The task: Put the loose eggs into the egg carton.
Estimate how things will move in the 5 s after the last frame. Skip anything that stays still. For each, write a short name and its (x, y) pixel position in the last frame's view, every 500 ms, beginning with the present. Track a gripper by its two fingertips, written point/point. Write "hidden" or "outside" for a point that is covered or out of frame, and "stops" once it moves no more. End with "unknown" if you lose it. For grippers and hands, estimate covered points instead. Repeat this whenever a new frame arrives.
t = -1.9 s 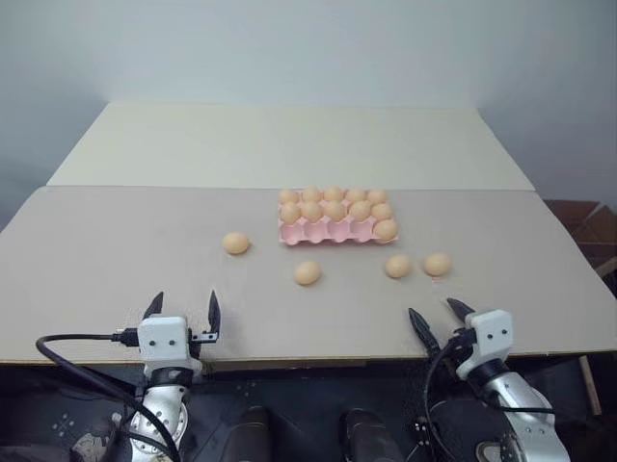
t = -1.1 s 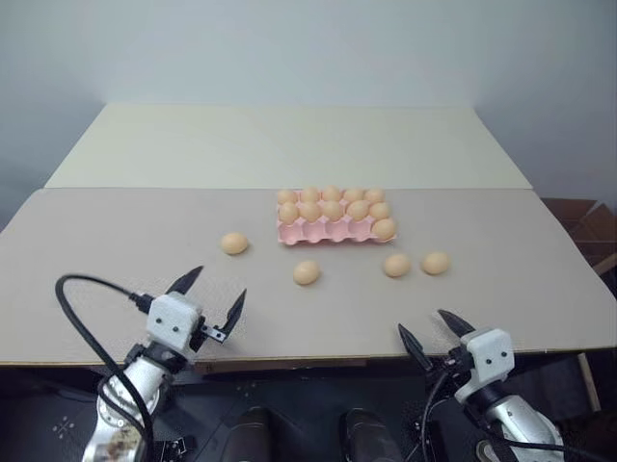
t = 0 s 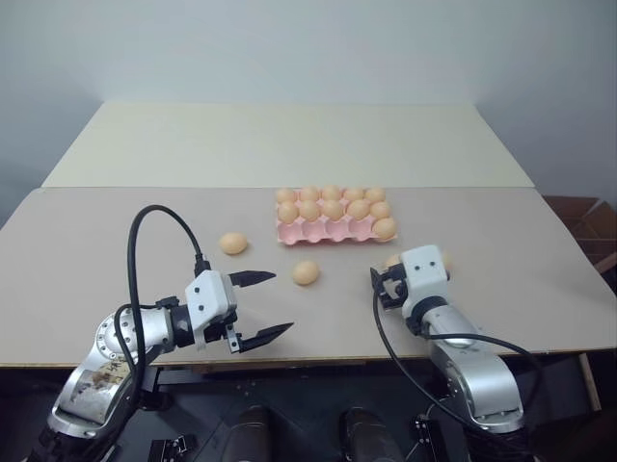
brown egg: (436, 263) (436, 263) (433, 263) (433, 263) (437, 264) (441, 257) (385, 220) (361, 223) (355, 228) stops
brown egg: (396, 266) (375, 252) (370, 248) (369, 247) (369, 247) (369, 247) (369, 247) (369, 247) hidden hidden (367, 247)
left gripper: (277, 275)/(294, 322) (277, 277)/(294, 325) (280, 276)/(297, 325) (281, 276)/(298, 325) (281, 278)/(297, 327) (266, 278)/(286, 323) (255, 269)/(281, 312) (255, 270)/(281, 313) (255, 270)/(281, 313) (259, 265)/(287, 307) (269, 267)/(295, 309)
right gripper: (371, 268)/(413, 260) (374, 264)/(416, 257) (401, 253)/(446, 249) (415, 254)/(454, 251) (422, 258)/(451, 256) (426, 250)/(455, 248) (369, 216)/(397, 211) (347, 220)/(373, 214) (336, 222)/(371, 214) (356, 263)/(394, 253) (365, 291)/(404, 280)

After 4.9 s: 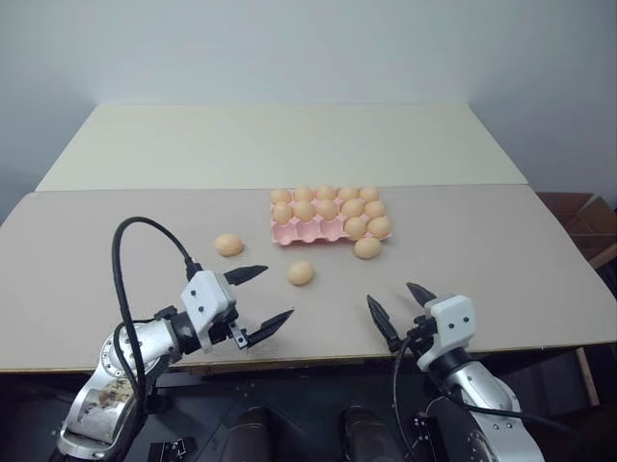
brown egg: (355, 227) (355, 227) (356, 227) (355, 227) (344, 225) (329, 225) (325, 227) (326, 227) (330, 227) stops
brown egg: (367, 247) (368, 247) (368, 247) (369, 250) (355, 242) (329, 225) (325, 227) (326, 227) (330, 227) stops
left gripper: (268, 267)/(294, 309) (272, 269)/(297, 312) (276, 271)/(299, 314) (274, 275)/(297, 317) (260, 275)/(286, 315) (246, 274)/(274, 311) (243, 278)/(271, 314) (242, 275)/(272, 308) (244, 267)/(276, 297) (267, 262)/(299, 286) (288, 259)/(314, 281)
right gripper: (366, 295)/(406, 283) (361, 277)/(399, 268) (355, 259)/(392, 253) (355, 249)/(387, 244) (343, 238)/(369, 233) (316, 222)/(342, 215) (310, 227)/(346, 216) (330, 252)/(365, 231) (346, 309)/(372, 275) (346, 325)/(369, 286) (344, 323)/(367, 284)

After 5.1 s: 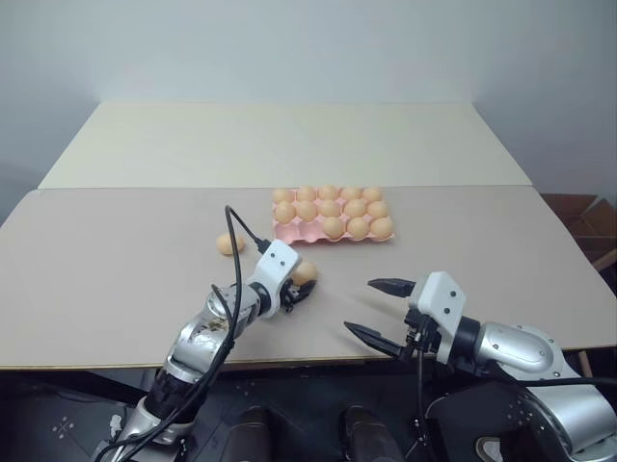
brown egg: (304, 272) (305, 231) (306, 215) (307, 222) (309, 227) stops
brown egg: (230, 244) (232, 243) (232, 243) hidden (230, 243) (232, 242) (231, 243) (255, 223) (282, 216) (286, 229) (285, 230)
left gripper: (292, 259)/(316, 280) (294, 221)/(317, 238) (295, 207)/(317, 223) (288, 200)/(316, 221) (259, 206)/(293, 226) (236, 222)/(268, 235) (218, 234)/(249, 242) (243, 215)/(272, 223) (270, 207)/(297, 218) (270, 212)/(303, 227) (250, 205)/(288, 220)
right gripper: (343, 322)/(367, 283) (342, 289)/(372, 258) (342, 268)/(376, 245) (341, 267)/(377, 245) (336, 275)/(371, 250) (328, 284)/(360, 254) (323, 292)/(352, 259) stops

